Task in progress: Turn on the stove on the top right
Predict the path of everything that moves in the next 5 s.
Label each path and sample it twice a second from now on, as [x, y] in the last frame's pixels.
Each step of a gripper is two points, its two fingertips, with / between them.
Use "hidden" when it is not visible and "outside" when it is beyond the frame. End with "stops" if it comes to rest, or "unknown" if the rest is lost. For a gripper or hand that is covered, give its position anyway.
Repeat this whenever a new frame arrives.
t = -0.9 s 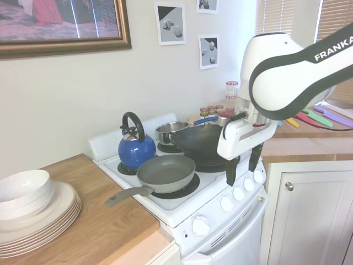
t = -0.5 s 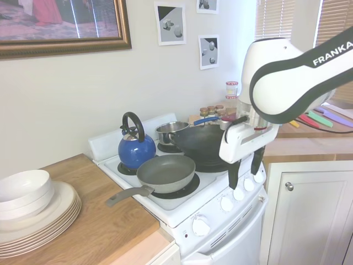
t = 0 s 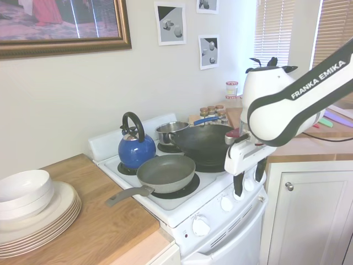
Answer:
gripper: [257, 181]/[240, 192] [257, 179]/[240, 189] [259, 179]/[243, 189] [259, 179]/[249, 185] [255, 180]/[252, 182] [254, 179]/[254, 179] [253, 177]/[253, 177] [251, 178]/[251, 178] stops

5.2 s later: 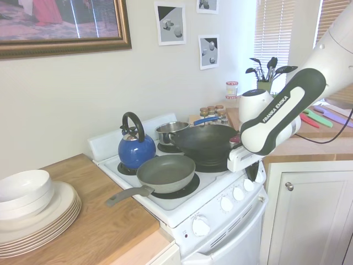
gripper: [251, 181]/[251, 181] [251, 181]/[251, 181] [244, 187]/[244, 187] [246, 190]/[246, 190] [248, 191]/[248, 191] [248, 193]/[248, 193] [244, 188]/[244, 188] [245, 181]/[245, 181] [248, 180]/[248, 180] [251, 180]/[250, 180] [255, 178]/[247, 182]

